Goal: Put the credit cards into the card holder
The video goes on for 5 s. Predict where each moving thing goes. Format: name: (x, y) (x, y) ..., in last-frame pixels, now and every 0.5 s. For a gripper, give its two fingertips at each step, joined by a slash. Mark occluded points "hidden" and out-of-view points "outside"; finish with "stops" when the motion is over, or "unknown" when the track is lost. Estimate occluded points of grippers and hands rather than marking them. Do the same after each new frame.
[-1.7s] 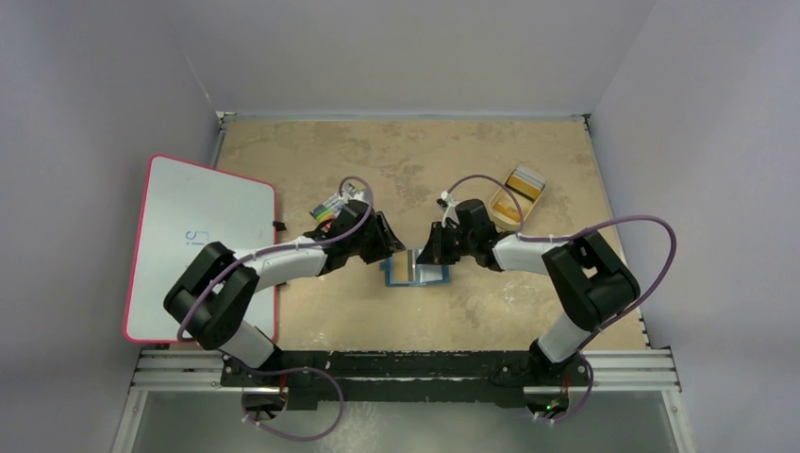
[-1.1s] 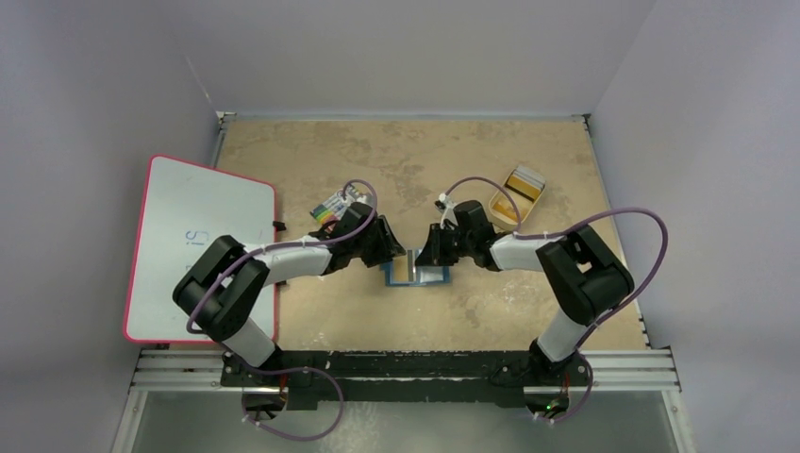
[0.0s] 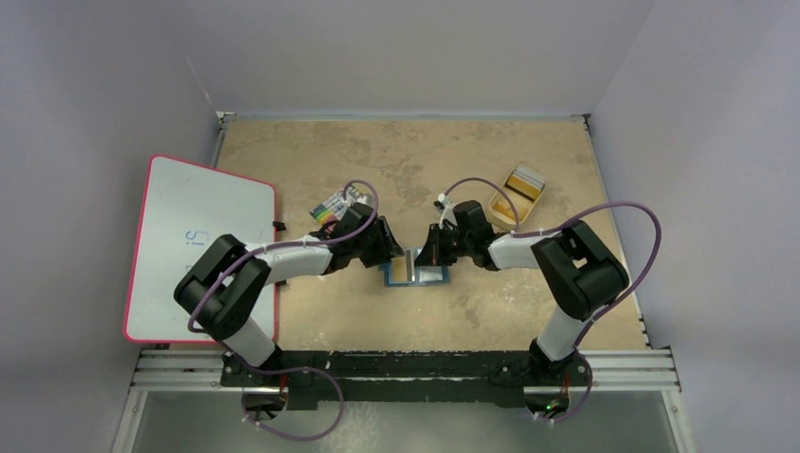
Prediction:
robot's left gripper: (390, 258)/(402, 252) (389, 256)/(402, 251) (389, 256)/(402, 251) (394, 253)/(406, 248) (403, 252)/(415, 246) (406, 252)/(417, 247) (405, 253)/(417, 248) (403, 255)/(416, 250) (403, 256)/(416, 251) (407, 255)/(419, 250) (410, 252)/(414, 250)

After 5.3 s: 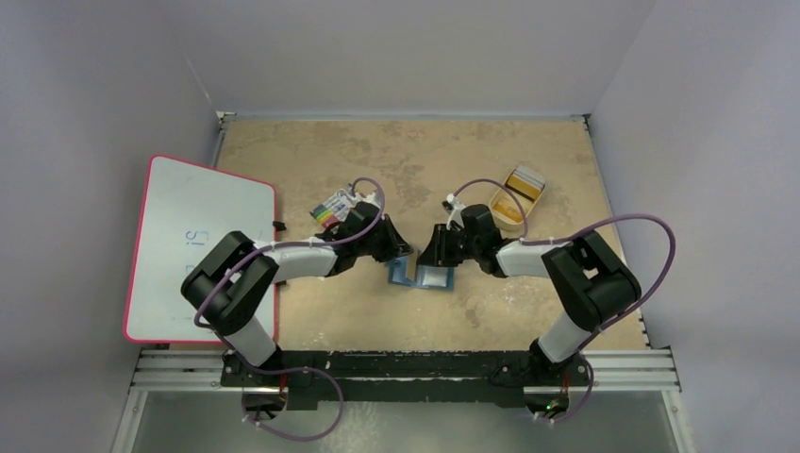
robot's left gripper: (412, 251)/(413, 251) (401, 249)/(402, 248) (396, 249)/(397, 249) (396, 250)/(398, 249) (396, 250)/(398, 250) (396, 250)/(398, 250) (394, 251)/(400, 249) (392, 249)/(402, 246) (398, 251)/(410, 246) (391, 255)/(404, 250) (392, 253)/(405, 247)
robot's right gripper: (418, 261)/(423, 260) (415, 254)/(424, 253) (401, 260)/(412, 258) (395, 264)/(407, 262) (396, 264)/(406, 261) (400, 263)/(401, 263) (406, 261)/(406, 261) (412, 252)/(415, 251) (425, 252)/(425, 252) stops

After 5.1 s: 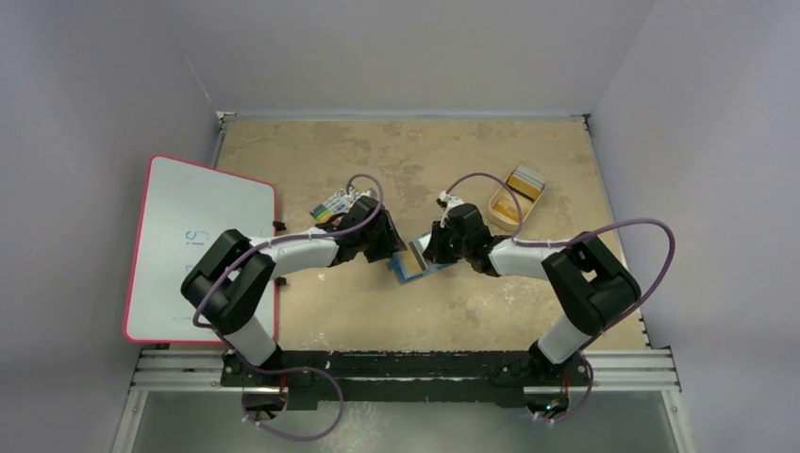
robot's left gripper: (391, 253)/(405, 247) (392, 245)/(405, 238) (393, 251)/(406, 245) (401, 245)/(411, 240) (408, 242)/(412, 239) (408, 241)/(412, 239) (411, 241)/(412, 241) (411, 243)/(412, 243) stops

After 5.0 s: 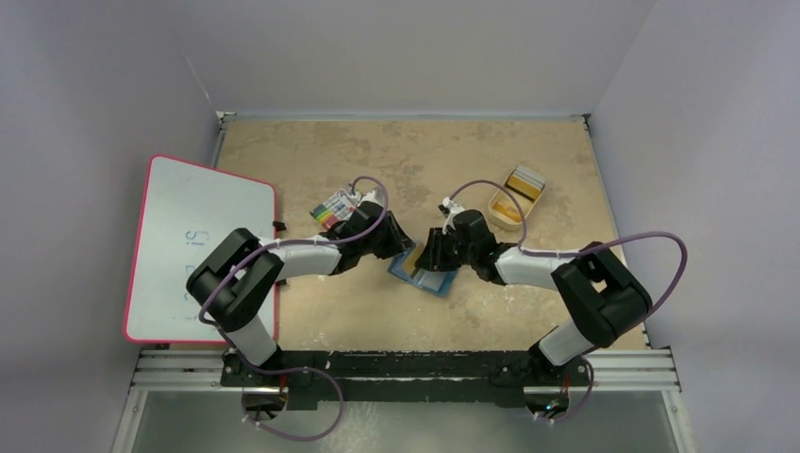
blue card holder: (424, 269) (432, 274) (437, 276) (438, 278) (438, 278) (438, 278) (439, 281) (439, 282) (437, 278) (422, 271) (421, 270)
gold card with black stripe: (416, 262) (421, 269) (425, 268) (427, 270) (430, 271) (436, 275) (445, 283) (449, 288) (450, 279) (435, 265) (433, 264)
robot's left gripper: (408, 247)/(414, 245) (409, 256)/(415, 253) (415, 254)/(422, 252) (421, 256)/(428, 254) (432, 258)/(439, 256) (434, 256)/(438, 255) (451, 270)/(457, 268) (452, 269)/(459, 269) (441, 260)/(449, 260) (419, 255)/(431, 254) (393, 235)/(413, 231)
robot's right gripper: (417, 263)/(424, 262) (421, 257)/(430, 257) (430, 263)/(440, 264) (434, 266)/(442, 266) (436, 267)/(444, 267) (440, 258)/(449, 258) (450, 235)/(462, 236) (456, 229)/(471, 230) (493, 202)/(510, 204) (521, 171)/(537, 171) (522, 171)/(537, 163)

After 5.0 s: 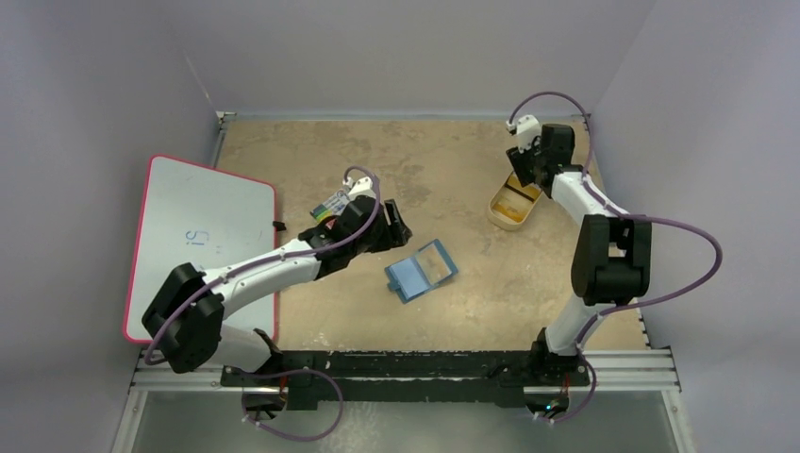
gold card with black stripe: (524, 186) (524, 186) hidden hidden hidden (521, 185) (517, 173) (481, 158) (443, 213) (428, 246) (426, 259)
robot's left gripper: (389, 237)/(410, 233) (377, 250)/(398, 246) (378, 250)/(398, 246) (380, 253)/(400, 249) (380, 256)/(400, 253) (380, 257)/(400, 253) (378, 260)/(397, 256) (373, 268)/(390, 264) (385, 271)/(398, 267) (382, 278)/(399, 273) (388, 283)/(399, 279)
robot's right gripper: (522, 172)/(537, 163) (520, 176)/(535, 163) (518, 183)/(532, 170) (524, 183)/(535, 172) (526, 181)/(534, 174) (528, 179)/(532, 175) (520, 170)/(520, 170) (481, 153)/(481, 153) (445, 208)/(445, 208) (429, 241)/(429, 241) (427, 253)/(427, 253)

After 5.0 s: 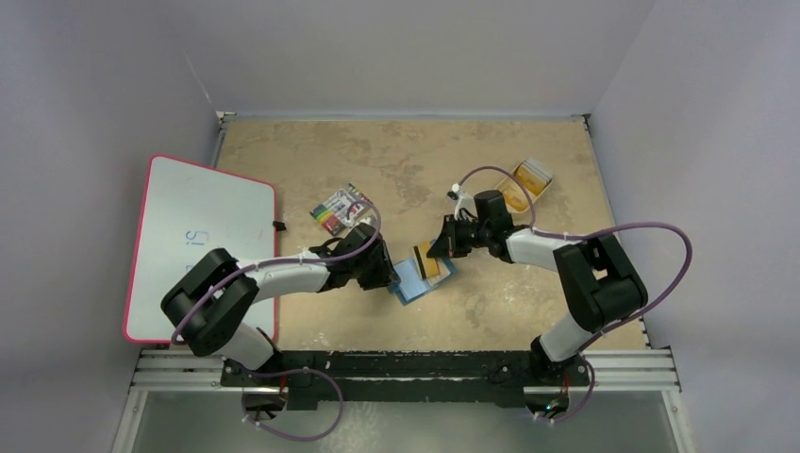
gold card with black stripe: (426, 260) (427, 263) (428, 265) (429, 268) (431, 271) (434, 274) stops
robot's right gripper: (427, 253)/(427, 253) (428, 251)/(428, 251) (430, 256)/(430, 256) (431, 263)/(431, 263) (435, 266)/(435, 266) (437, 270)/(437, 270) (434, 270)/(434, 270) stops

